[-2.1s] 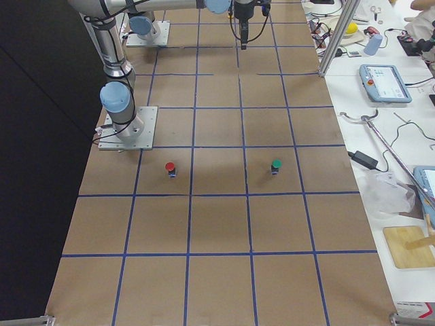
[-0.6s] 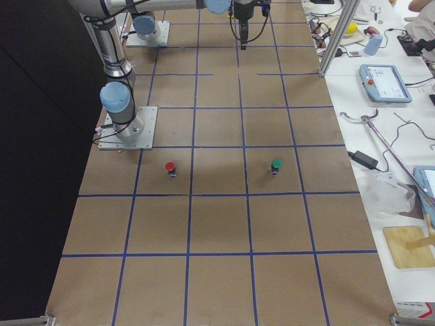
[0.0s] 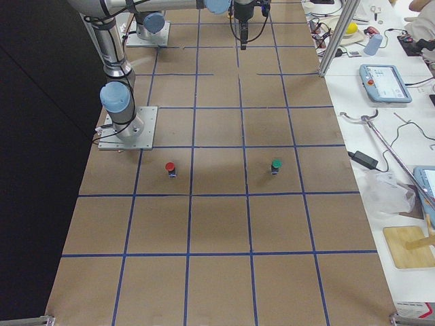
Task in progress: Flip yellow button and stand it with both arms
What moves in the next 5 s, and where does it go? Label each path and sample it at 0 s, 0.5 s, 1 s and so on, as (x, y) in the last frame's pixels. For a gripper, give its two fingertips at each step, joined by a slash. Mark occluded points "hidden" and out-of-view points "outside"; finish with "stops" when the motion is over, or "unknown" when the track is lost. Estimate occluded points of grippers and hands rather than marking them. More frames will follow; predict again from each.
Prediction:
robot's left gripper: outside outside outside/(236, 4) (233, 1)/(234, 8) (232, 2)/(233, 8) (232, 2)/(233, 8) (231, 4)/(232, 8) (231, 5)/(232, 8) (233, 3)/(234, 6) (235, 2)/(237, 4) (240, 4)/(244, 4)

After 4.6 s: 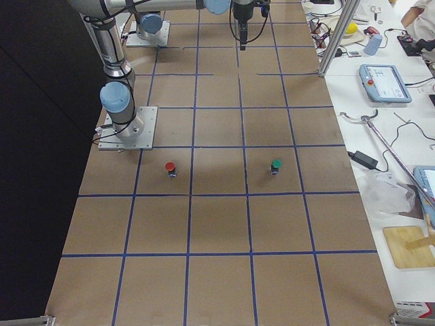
robot's left gripper: (235, 2)/(238, 4) (241, 4)/(244, 4) (246, 4)/(251, 1) (249, 1)/outside (252, 3)/outside (252, 2)/outside (251, 2)/outside (251, 2)/outside (251, 1)/outside outside outside
robot's right gripper: (242, 37)/(243, 50) (242, 37)/(243, 50) (245, 37)/(244, 52) (249, 28)/(241, 47) (257, 10)/(244, 29) (257, 3)/(241, 19) outside/(245, 12) outside/(248, 13) outside/(251, 9) outside/(253, 6) outside/(254, 6)

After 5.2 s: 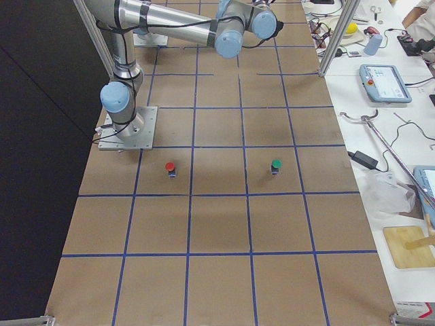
yellow push button: hidden hidden hidden hidden (232, 105) (227, 131) (221, 157) (220, 163) (220, 167) (219, 171) (219, 171)
robot's left gripper: outside (242, 3)/outside outside outside outside outside stops
robot's right gripper: (262, 1)/(254, 7) (259, 20)/(252, 27) (250, 55)/(244, 61) (242, 84)/(236, 88) (240, 104)/(234, 107) (237, 136)/(231, 139) (226, 159)/(218, 162) (225, 167)/(217, 169) (225, 171)/(217, 174) (226, 172)/(216, 175) (232, 168)/(215, 173)

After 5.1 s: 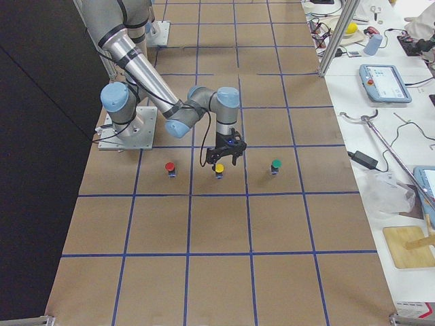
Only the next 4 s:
robot's right gripper: (234, 166)/(215, 171) (250, 139)/(230, 145) (257, 97)/(240, 106) (252, 59)/(242, 70) (249, 39)/(246, 52) (249, 36)/(250, 49) stops

